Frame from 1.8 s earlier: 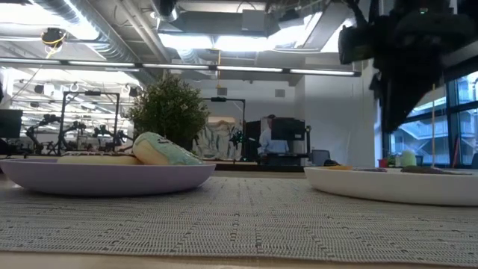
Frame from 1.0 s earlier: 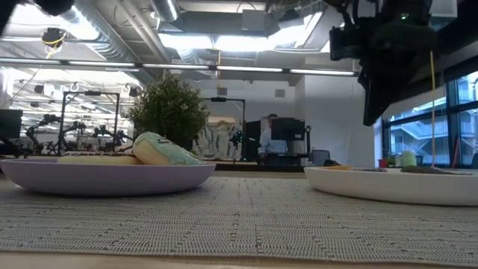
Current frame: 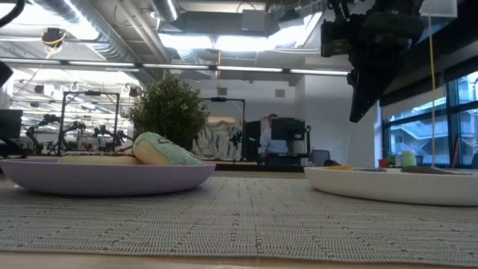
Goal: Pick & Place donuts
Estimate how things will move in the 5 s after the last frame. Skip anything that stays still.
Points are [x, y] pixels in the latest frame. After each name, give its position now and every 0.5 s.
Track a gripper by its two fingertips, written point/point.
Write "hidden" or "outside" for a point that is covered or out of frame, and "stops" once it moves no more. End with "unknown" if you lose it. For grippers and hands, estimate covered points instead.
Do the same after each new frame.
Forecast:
pink frosted donut: hidden hidden hidden [56, 76] [119, 111] [118, 131] [116, 134] [117, 133] [118, 135] [127, 145] [133, 150]
robot's left gripper: outside outside outside [63, 85]/[65, 84] [122, 117]/[124, 116] [109, 148]/[111, 147] [103, 144]/[110, 143] [104, 122]/[114, 119] [163, 51]/[169, 40] outside outside
robot's right gripper: [356, 118]/[354, 121] [355, 117]/[353, 121] [355, 118]/[353, 121] [355, 117]/[353, 121] [354, 117]/[353, 121] [354, 117]/[353, 121] [354, 117]/[353, 121] [354, 117]/[353, 121] [348, 58]/[345, 66] [372, 29]/[368, 41] [393, 24]/[385, 37]

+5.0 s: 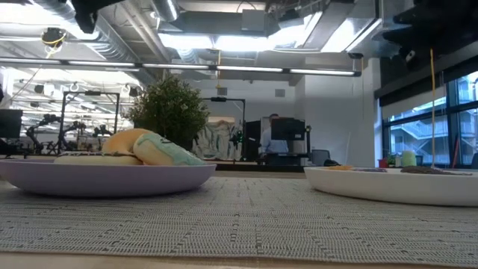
pink frosted donut: [133, 150] [133, 150] [133, 150] [148, 147] [146, 152] stops
purple plate: [106, 178] [106, 178] [106, 178] [104, 179] [104, 179] [104, 179] [104, 179] [117, 178] [120, 180] stops
mint frosted donut: [168, 155] [168, 155] [168, 155] [170, 154] [170, 154] [170, 154] [170, 154] [182, 153] [187, 155] stops
chocolate frosted donut: [98, 164] [98, 164] [98, 164] [93, 165] [93, 165] [93, 165] [93, 165] [108, 164] [112, 165] stops
robot's left gripper: outside [121, 80]/[123, 71] [117, 137]/[121, 133] [140, 133]/[143, 126] [152, 106]/[153, 95] [156, 92]/[156, 78] [135, 132]/[137, 123] [129, 150]/[131, 142] [141, 116]/[141, 111] [138, 123]/[140, 121] [136, 125]/[142, 117]

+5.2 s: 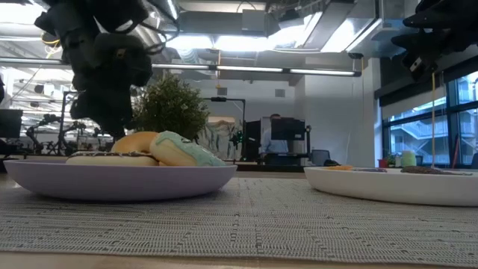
pink frosted donut: [142, 152] [145, 151] [144, 145] [139, 130] [134, 116] [118, 118] [120, 121] [109, 130] [95, 140] stops
purple plate: [120, 180] [122, 181] [122, 181] [122, 181] [122, 181] [122, 181] [133, 181] stops
mint frosted donut: [187, 155] [189, 155] [190, 155] [190, 155] [190, 155] [191, 155] [199, 155] stops
chocolate frosted donut: [112, 165] [113, 165] [114, 165] [114, 165] [114, 165] [114, 165] [123, 165] stops
robot's left gripper: [125, 138]/[132, 130] [121, 161]/[127, 154] [138, 141]/[138, 140] [147, 76]/[147, 76] [125, 91]/[125, 91] [95, 124]/[91, 125] [104, 118]/[94, 120] [70, 129]/[39, 128] [41, 132]/[1, 125] [136, 38]/[129, 25] [154, 20]/[151, 2]
robot's right gripper: [403, 27]/[394, 41] [403, 28]/[394, 42] [403, 28]/[394, 42] [404, 28]/[394, 42] [403, 28]/[394, 42] [403, 28]/[394, 42] [403, 28]/[394, 42] [404, 28]/[394, 43] [405, 29]/[395, 43] [405, 28]/[396, 43] outside/[414, 15]

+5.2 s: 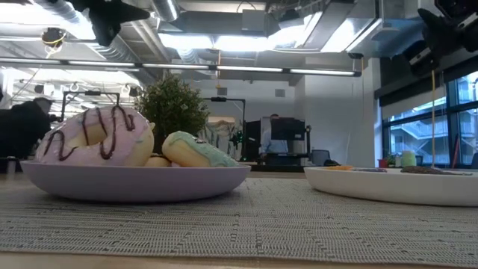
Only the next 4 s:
robot's left gripper: [150, 16]/outside [130, 22]/[126, 9] [116, 30]/[109, 16] [118, 49]/[111, 36] [123, 59]/[116, 48] stops
robot's right gripper: outside/[423, 11] [442, 4]/[421, 20] [429, 11]/[411, 26] [424, 15]/[408, 29] [412, 28]/[398, 40] [408, 47]/[395, 58] stops

